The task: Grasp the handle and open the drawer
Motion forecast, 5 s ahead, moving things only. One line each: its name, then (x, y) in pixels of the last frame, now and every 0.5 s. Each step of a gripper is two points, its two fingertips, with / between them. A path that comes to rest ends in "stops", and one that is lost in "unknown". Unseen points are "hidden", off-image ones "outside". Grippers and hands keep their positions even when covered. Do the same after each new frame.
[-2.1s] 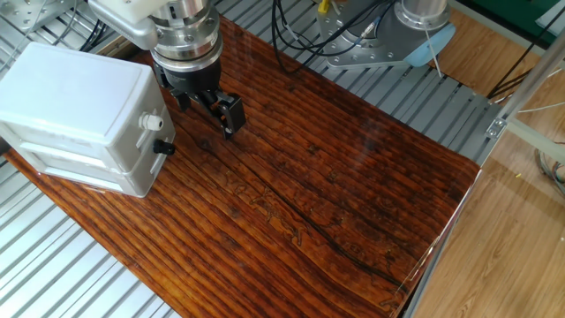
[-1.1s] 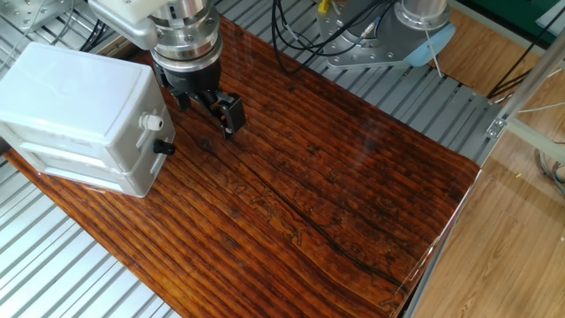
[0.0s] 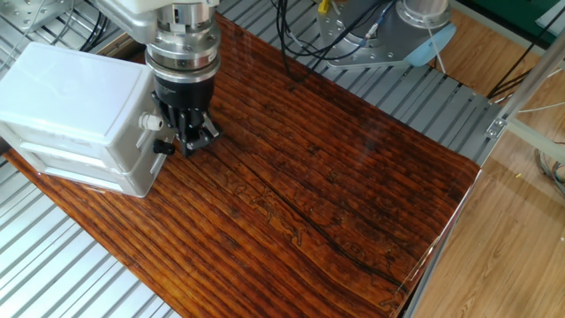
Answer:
gripper: (188, 151)/(187, 151) (188, 137)/(187, 136) (189, 130)/(179, 125) (190, 122)/(171, 122) (185, 105)/(159, 116) (174, 102)/(158, 122) (160, 105)/(149, 125) (155, 110)/(143, 128) (158, 113)/(146, 131) (159, 118)/(147, 134) (158, 121)/(148, 135)

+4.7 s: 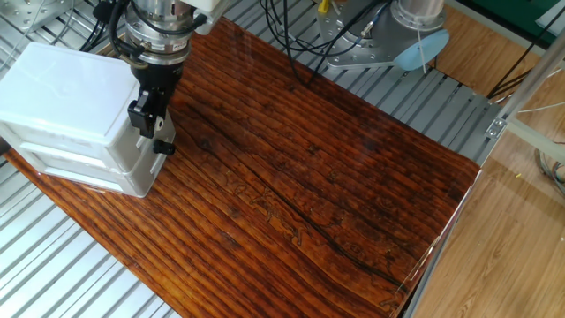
white plastic drawer with white knob: (82, 110) (82, 110) (82, 110) (82, 110) (83, 110) (84, 110) (86, 110) (88, 110) (90, 110) (92, 111) (95, 112)
gripper: (159, 118)/(147, 134) (158, 121)/(148, 135) (157, 124)/(149, 135) (158, 124)/(150, 135) (161, 123)/(152, 135) (165, 124)/(156, 135) (168, 122)/(159, 134) (171, 123)/(163, 132) (172, 123)/(165, 132) (176, 124)/(168, 133) (180, 124)/(172, 133)

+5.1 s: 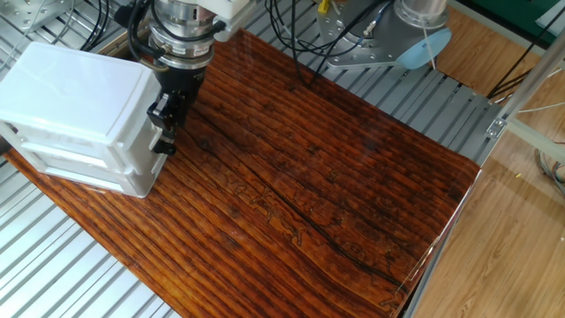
white plastic drawer with white knob: (95, 112) (98, 113) (100, 113) (103, 114) (110, 116) (115, 118) (119, 119) (124, 120) (129, 122) stops
gripper: (180, 124)/(172, 133) (184, 125)/(176, 134) (186, 125)/(178, 134) (190, 126)/(182, 134) (197, 129)/(189, 138) (201, 131)/(192, 139) (205, 133)/(197, 141) (210, 135)/(201, 143) (216, 140)/(207, 147) (223, 137)/(206, 150) (230, 140)/(211, 153)

